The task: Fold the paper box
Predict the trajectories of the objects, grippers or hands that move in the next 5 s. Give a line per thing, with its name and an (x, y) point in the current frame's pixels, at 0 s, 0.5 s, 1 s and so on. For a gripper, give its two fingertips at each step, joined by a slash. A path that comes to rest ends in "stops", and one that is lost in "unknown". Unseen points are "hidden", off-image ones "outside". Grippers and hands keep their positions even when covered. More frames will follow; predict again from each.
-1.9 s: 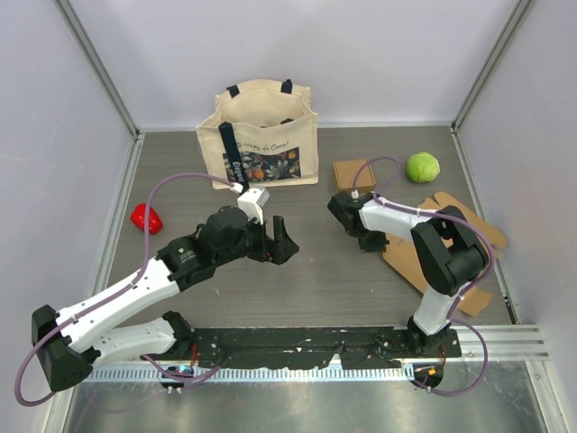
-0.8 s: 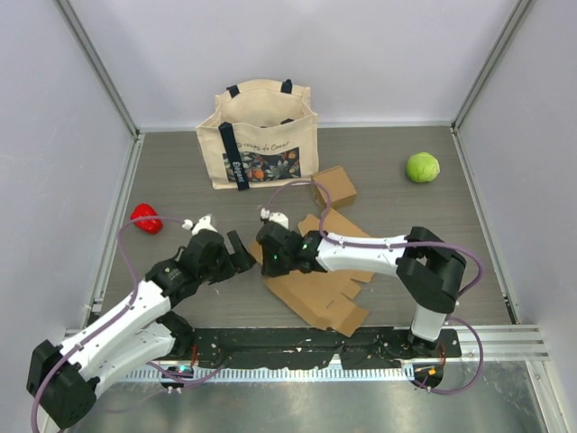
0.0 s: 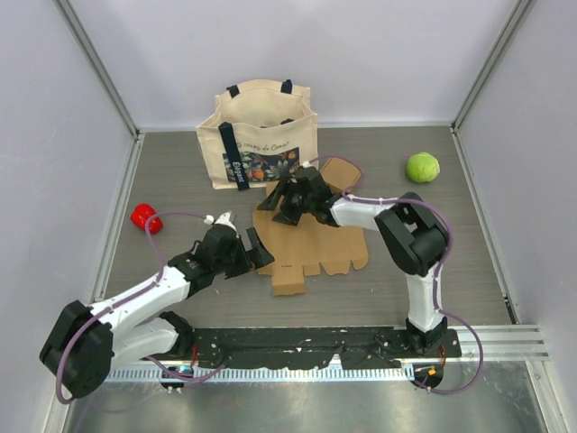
foldable brown cardboard box blank: (307, 237) (308, 237) (308, 243) (319, 262) (311, 277) (311, 278) (309, 285) (305, 285) (299, 276) (296, 271) (303, 266)
robot's left gripper: (247, 267)/(272, 257) (256, 261)/(278, 253) (264, 259)/(264, 259) (275, 244)/(275, 244) (242, 225)/(266, 234) (232, 271)/(252, 263) (239, 279)/(257, 268) (233, 277)/(251, 266) (252, 226)/(270, 221) (264, 222)/(276, 222) (273, 218)/(273, 218)
robot's right gripper: (260, 208)/(274, 218) (345, 212)/(365, 218) (345, 238)/(365, 244) (316, 226)/(335, 220) (302, 210)/(313, 194) (271, 250)/(271, 234) (271, 257)/(271, 243) (277, 238)/(277, 238) (292, 222)/(292, 222) (291, 218)/(291, 218) (291, 228)/(294, 219)

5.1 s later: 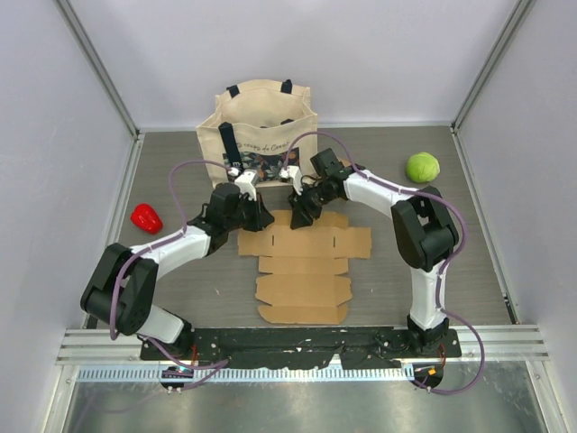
foldable brown cardboard box blank: (304, 265) (297, 262) (299, 257) (305, 255) (304, 258) (301, 260) (301, 259) (299, 264) (293, 258) (292, 255) (298, 255)
robot's left gripper: (273, 218)/(273, 218) (284, 221)/(291, 220) (247, 234)/(266, 230) (259, 243)/(274, 240) (281, 243)/(290, 241) (250, 215)/(267, 213) (268, 214)/(278, 215) (273, 217)/(273, 217) (266, 214)/(266, 214) stops
robot's right gripper: (291, 228)/(293, 221) (292, 222)/(292, 222) (299, 218)/(299, 217) (299, 217)/(299, 216) (296, 220)/(296, 219) (296, 219)/(296, 219) (296, 219)/(296, 218) (296, 221)/(310, 200) (305, 200)/(320, 212) (292, 210)/(296, 229) (293, 208)/(294, 214)

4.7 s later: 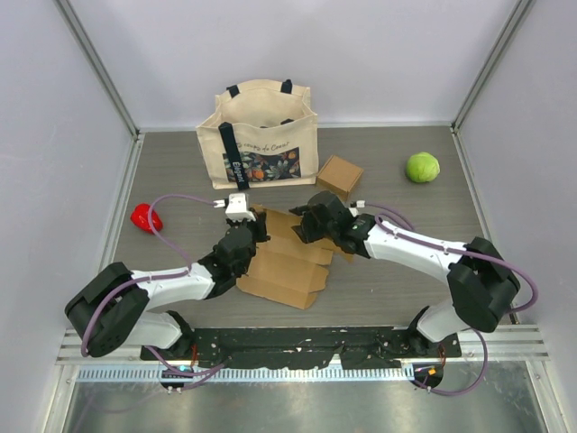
foldable brown cardboard box blank: (292, 254) (301, 255) (310, 255) (317, 254) (314, 248) (315, 247) (319, 250) (321, 251) stops
robot's left gripper: (264, 212)/(264, 212) (263, 212)/(263, 212) (264, 213)/(268, 213) (241, 225)/(258, 222) (227, 230)/(243, 223) (256, 226)/(262, 224) (275, 234)/(278, 233) (275, 241)/(285, 241) (274, 239)/(283, 241) (284, 247)/(290, 249) (280, 239)/(290, 242)
robot's right gripper: (292, 212)/(294, 226) (293, 208)/(294, 213) (298, 214)/(299, 215) (310, 219)/(310, 219) (310, 215)/(310, 215) (310, 216)/(310, 217) (308, 217)/(308, 218) (310, 218)/(310, 218) (313, 223)/(313, 223) stops

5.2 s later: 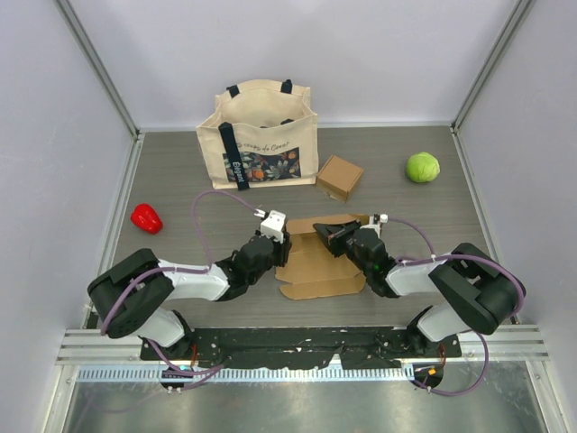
foldable brown cardboard box blank: (322, 255) (322, 254) (321, 253) (318, 256) (314, 259) (312, 260) (312, 260) (309, 258) stops
robot's left gripper: (282, 238)/(290, 241) (284, 229)/(289, 230) (284, 224)/(285, 224) (282, 226)/(284, 226) (278, 236)/(279, 236) (276, 237)/(277, 237) (274, 238)/(275, 238) (272, 238)/(273, 238) stops
robot's right gripper: (315, 226)/(315, 226) (312, 224)/(312, 224) (312, 222)/(312, 223) (310, 225)/(310, 225) (306, 231)/(306, 231) (316, 239)/(332, 244) (326, 228)/(346, 228) (321, 224)/(333, 229) (328, 223)/(328, 223) (344, 239)/(345, 239) (347, 246)/(347, 246)

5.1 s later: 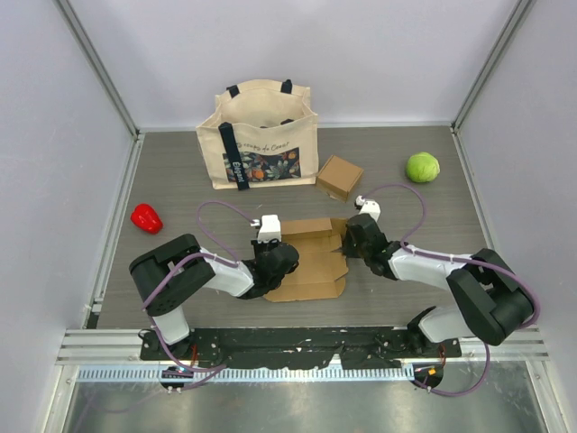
robot's right gripper: (344, 243)/(344, 243) (326, 242)/(326, 242) (334, 246)/(334, 246) (343, 261)/(343, 261) (346, 248)/(356, 251) (350, 234)/(367, 236) (339, 237)/(339, 237) (328, 246)/(328, 246) (306, 253)/(316, 252) (369, 214)/(386, 218) (338, 245)/(352, 242)

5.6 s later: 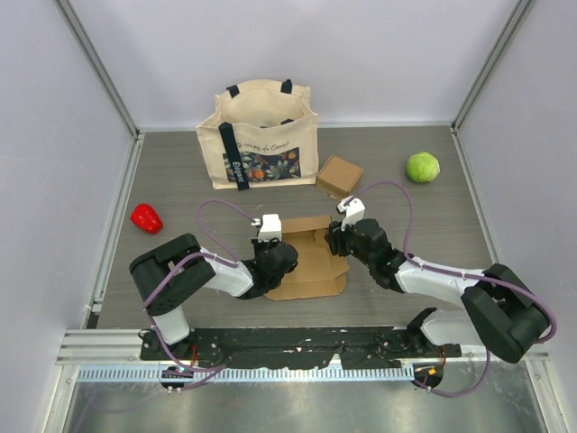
foldable brown cardboard box blank: (307, 257) (306, 257) (303, 256) (303, 256) (304, 258) (303, 260) (299, 262) (293, 257) (286, 252) (279, 248) (274, 245)
robot's left gripper: (269, 238)/(270, 238) (269, 238)/(270, 238) (270, 239)/(271, 239) (269, 240)/(271, 239) (270, 240)/(271, 240) (270, 243)/(271, 243) (251, 252)/(273, 250) (283, 263)/(306, 284) (311, 275)/(318, 307) (309, 281)/(309, 281) (289, 225)/(289, 225)
robot's right gripper: (326, 236)/(336, 232) (323, 234)/(330, 232) (328, 228)/(329, 228) (321, 234)/(342, 233) (336, 239)/(360, 240) (333, 260)/(346, 263) (335, 261)/(336, 261) (327, 262)/(328, 263) (326, 260)/(326, 260) (331, 237)/(344, 244) (367, 198)/(390, 204)

